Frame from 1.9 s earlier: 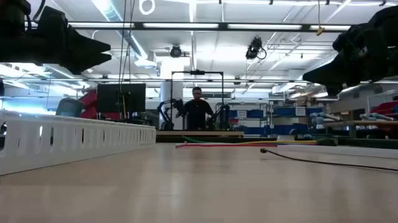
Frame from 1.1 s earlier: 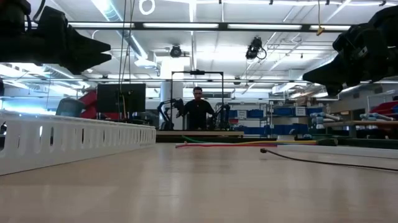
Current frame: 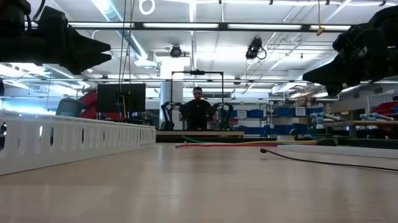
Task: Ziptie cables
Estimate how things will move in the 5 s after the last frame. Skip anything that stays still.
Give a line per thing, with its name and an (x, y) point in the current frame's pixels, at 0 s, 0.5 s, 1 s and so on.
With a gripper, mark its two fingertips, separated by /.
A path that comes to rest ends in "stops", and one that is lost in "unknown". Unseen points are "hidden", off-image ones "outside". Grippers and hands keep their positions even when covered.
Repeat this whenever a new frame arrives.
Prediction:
robot's left gripper: (112, 58)/(111, 48) (112, 58)/(111, 48) (112, 58)/(111, 48) (112, 57)/(111, 48) (112, 55)/(111, 45) (112, 55)/(111, 45) (116, 51)/(114, 42) (156, 61)/(153, 56) (214, 86)/(210, 82) (256, 125)/(251, 125) (263, 142)/(255, 145)

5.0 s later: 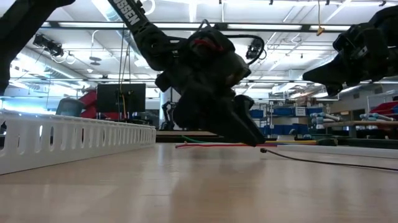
black zip tie: (331, 163) (331, 163) (331, 163) (329, 161) (305, 145) (272, 132) (246, 127) (241, 133) (237, 140) (234, 141) (224, 147)
robot's left gripper: (265, 141)/(257, 143) (267, 146)/(261, 148) (269, 154)/(265, 156) (265, 154)/(264, 155) (225, 106)/(224, 106) (174, 85)/(173, 85) (168, 86)/(167, 86) (153, 101)/(151, 100) (148, 102)/(147, 102) (155, 101)/(154, 101) (157, 101)/(155, 101)
robot's right gripper: (303, 76)/(303, 76) (303, 75)/(303, 75) (303, 73)/(303, 74) (303, 73)/(303, 74) (303, 73)/(303, 73) (301, 63)/(301, 63) (282, 77)/(282, 77) (201, 81)/(202, 82) (164, 98)/(164, 106) (161, 102)/(160, 108) (162, 105)/(162, 105)

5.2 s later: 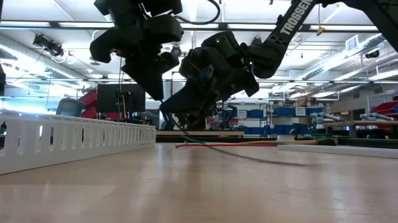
black zip tie: (220, 151) (198, 157) (188, 154) (189, 132) (182, 127) (175, 122) (171, 119) (171, 120) (172, 121) (169, 124) (167, 124)
robot's left gripper: (162, 99)/(160, 99) (166, 96)/(158, 95) (149, 83)/(144, 82) (151, 68)/(149, 63) (162, 75)/(162, 70) (175, 75)/(175, 69) (176, 73)/(176, 70) (176, 72)/(176, 71) (176, 71)/(176, 71) (173, 80)/(173, 80) (172, 91)/(172, 91)
robot's right gripper: (162, 105)/(162, 105) (159, 107)/(159, 107) (159, 106)/(159, 106) (174, 87)/(174, 87) (168, 77)/(168, 77) (167, 76)/(167, 76) (167, 77)/(167, 77) (168, 78)/(168, 78) (168, 79)/(168, 79) (176, 97)/(177, 99) (206, 114)/(205, 112)

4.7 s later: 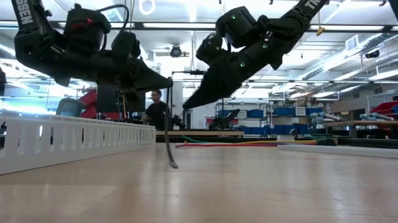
black zip tie: (167, 125) (168, 123) (169, 122) (168, 121) (168, 120) (171, 119) (172, 120) (169, 116) (164, 109) (161, 103) (161, 100)
robot's left gripper: (173, 84)/(173, 84) (173, 90)/(173, 90) (178, 88)/(178, 88) (178, 89)/(178, 89) (179, 85)/(179, 85) (183, 80)/(183, 80) (181, 86)/(181, 86) (181, 88)/(181, 88) (174, 87)/(174, 87) (163, 76)/(163, 76) (161, 79)/(161, 79)
robot's right gripper: (185, 107)/(185, 108) (211, 115)/(209, 110) (183, 129)/(179, 119) (165, 137)/(160, 126) (174, 152)/(166, 141) (171, 149)/(169, 147) (166, 144)/(166, 144) (160, 124)/(160, 124) (157, 114)/(157, 114) (155, 97)/(155, 97) (155, 93)/(155, 93)

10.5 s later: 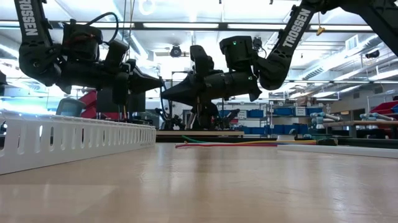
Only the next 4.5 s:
black zip tie: (164, 99) (165, 102) (167, 105) (167, 106) (167, 108) (170, 103) (195, 113) (205, 114) (210, 111) (215, 108)
bundle of coloured cables: (254, 143) (254, 143) (254, 143) (254, 143) (254, 143) (254, 143) (254, 143) (251, 143) (247, 143) (243, 143)
robot's left gripper: (165, 83)/(165, 83) (171, 91)/(171, 91) (171, 92)/(171, 92) (171, 95)/(171, 95) (171, 96)/(171, 96) (173, 89)/(173, 89) (198, 99)/(198, 99) (218, 93)/(218, 93) stops
robot's right gripper: (163, 93)/(163, 93) (162, 88)/(162, 88) (165, 88)/(165, 89) (175, 81)/(173, 93) (213, 91)/(212, 98) (281, 108)/(283, 110) (327, 132)/(330, 131) (336, 147)/(339, 145) (320, 142)/(320, 142) (278, 110)/(278, 110)

